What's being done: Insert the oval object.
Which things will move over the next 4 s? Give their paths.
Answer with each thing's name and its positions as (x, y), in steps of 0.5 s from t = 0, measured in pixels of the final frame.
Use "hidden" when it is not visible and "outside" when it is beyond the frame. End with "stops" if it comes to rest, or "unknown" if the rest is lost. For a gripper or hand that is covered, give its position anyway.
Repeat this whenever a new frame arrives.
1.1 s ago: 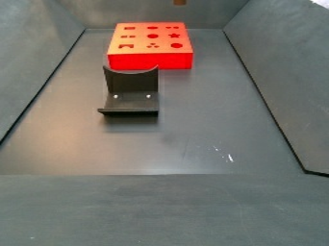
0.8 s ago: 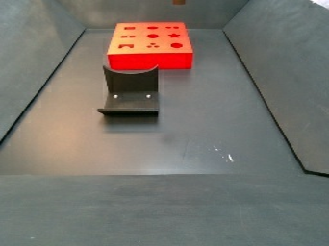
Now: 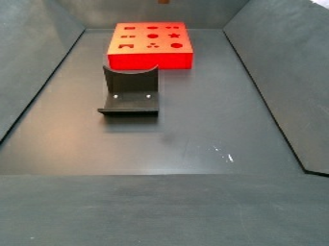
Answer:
brown oval peg: (163, 2) (155, 3) (148, 4) (143, 6) (145, 10) (149, 13) (151, 14) (153, 14) (154, 14)

